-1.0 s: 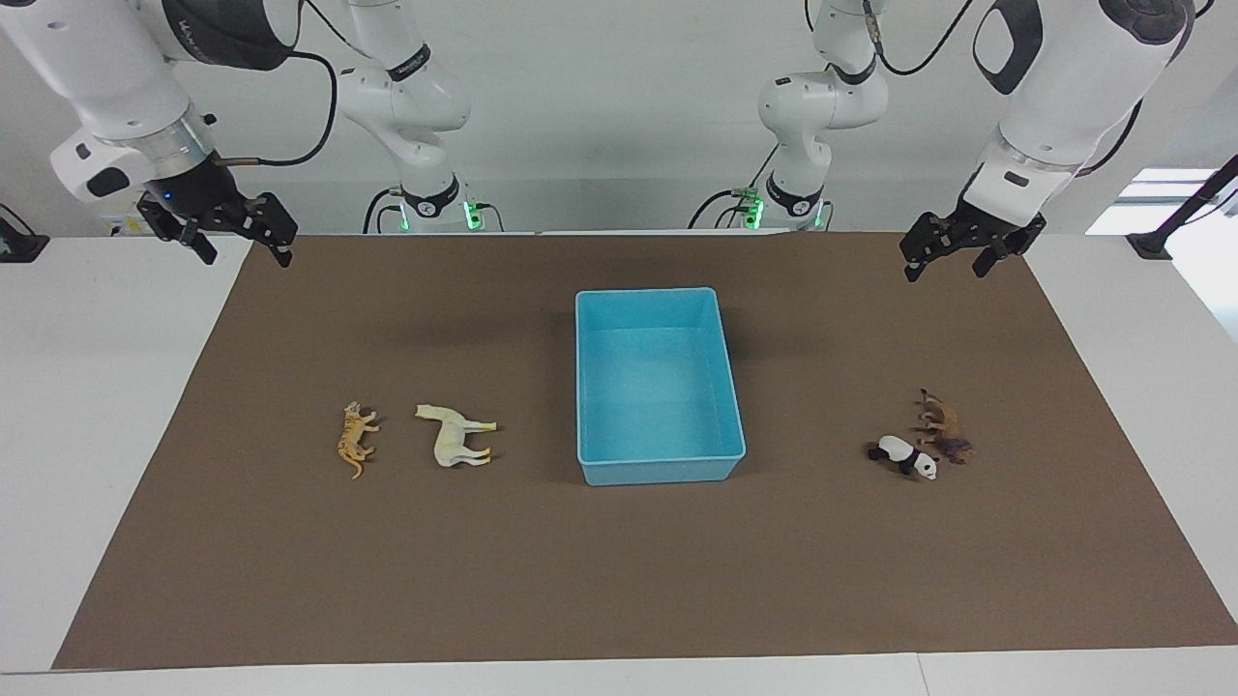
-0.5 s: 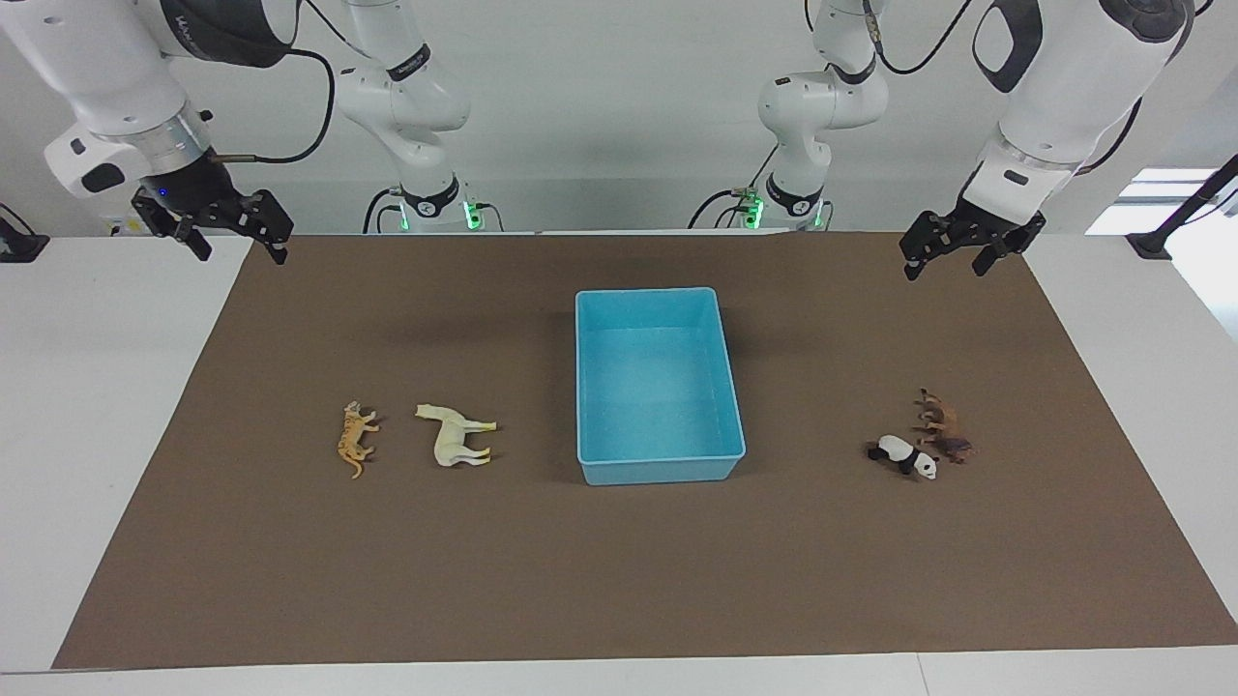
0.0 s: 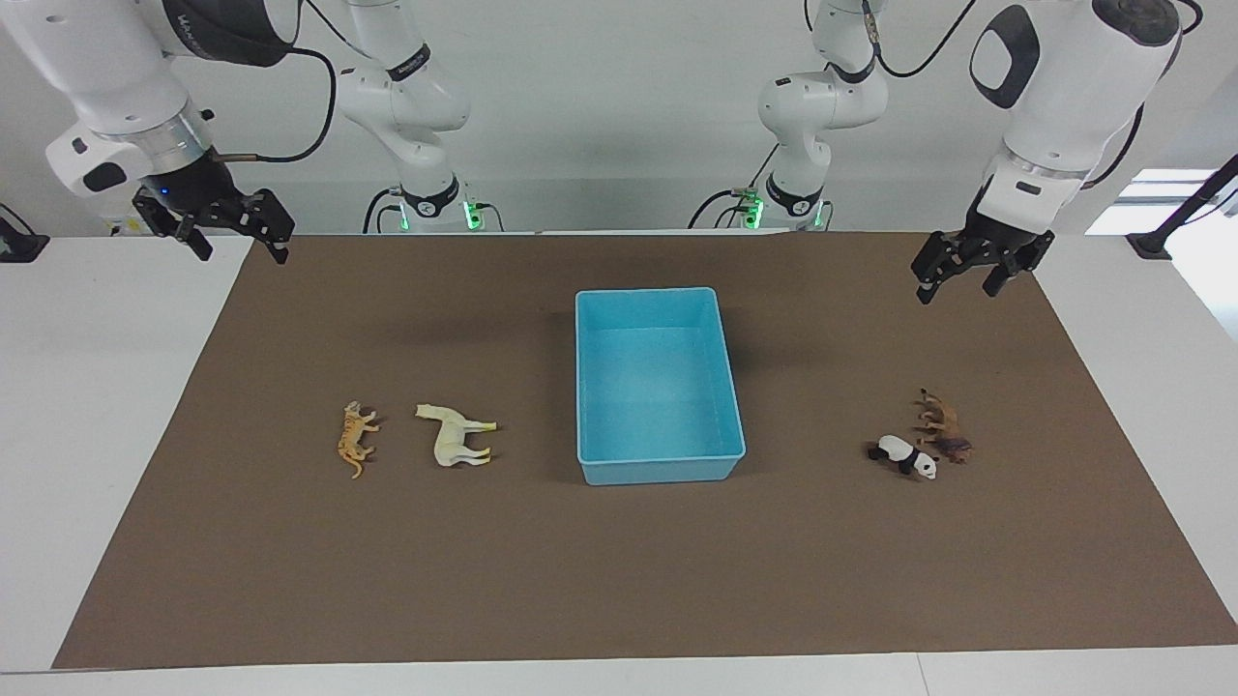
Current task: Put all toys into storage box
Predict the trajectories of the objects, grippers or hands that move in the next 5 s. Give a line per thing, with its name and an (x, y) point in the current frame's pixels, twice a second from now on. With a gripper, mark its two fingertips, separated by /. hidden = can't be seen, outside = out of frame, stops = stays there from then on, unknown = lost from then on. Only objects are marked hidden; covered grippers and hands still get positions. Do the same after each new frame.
cream toy horse: (455, 435) (455, 435) (455, 435) (455, 435) (455, 435) (455, 435) (455, 437) (453, 425) (526, 373) (665, 341) (676, 372)
toy panda: (903, 456) (903, 456) (903, 456) (903, 456) (903, 456) (905, 431) (754, 370) (675, 351) (665, 346) (665, 346) hidden
robot's left gripper: (928, 295)/(990, 288) (913, 391)/(960, 373) (909, 438)/(939, 411) (903, 459)/(924, 428) (903, 467)/(914, 445) (903, 448)/(911, 433) (716, 378)/(730, 364) (671, 361)/(701, 339) (855, 379)/(897, 355) (954, 421)/(1001, 408) (952, 441)/(989, 421)
robot's right gripper: (209, 255)/(280, 259) (266, 282)/(335, 282) (372, 377)/(434, 376) (409, 435)/(466, 431) (426, 443)/(482, 437) (426, 452)/(480, 445) (440, 458)/(471, 453) (438, 453)/(467, 449) (493, 372)/(527, 372) (668, 348)/(698, 346) (647, 366)/(697, 366)

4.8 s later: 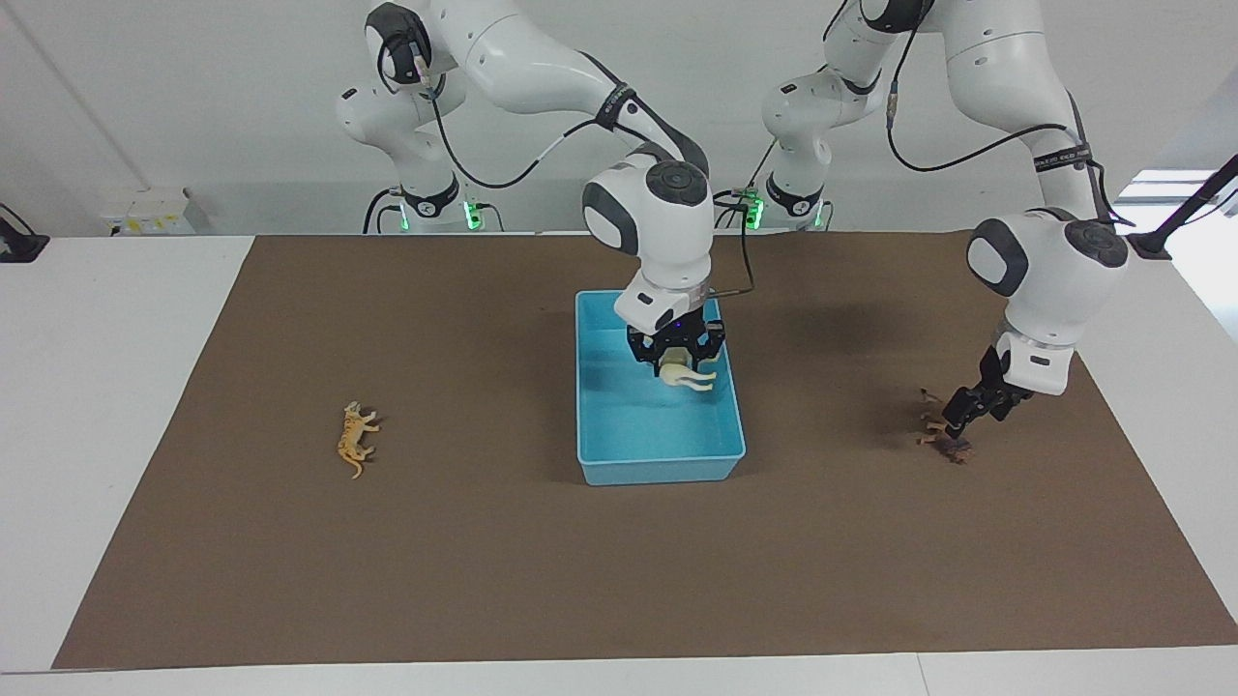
orange toy tiger: (356, 435) (356, 435) (356, 435) (356, 435) (356, 435) (357, 437) (369, 436) (433, 416) (575, 380) (639, 370) (621, 363)
cream toy horse: (681, 363) (669, 385) (660, 402) stops
brown toy lion: (942, 427) (944, 427) (946, 427) (924, 407) (789, 377) (698, 373) (685, 381) stops
robot's left gripper: (957, 436)/(998, 418) (943, 447)/(977, 426) (947, 455)/(971, 438) (954, 445)/(969, 433) (756, 396)/(772, 381) (683, 386)/(709, 366) (796, 347)/(838, 320) (889, 287)/(945, 273) (921, 283)/(981, 272) (920, 287)/(983, 281) (914, 287)/(975, 281)
robot's right gripper: (658, 374)/(691, 373) (617, 361)/(676, 364) (409, 412)/(473, 419) (335, 439)/(392, 442) (329, 437)/(384, 439) (335, 447)/(388, 449) (348, 452)/(380, 452) (427, 419)/(464, 420) (624, 381)/(660, 381) (614, 374)/(673, 380) (477, 394)/(544, 398)

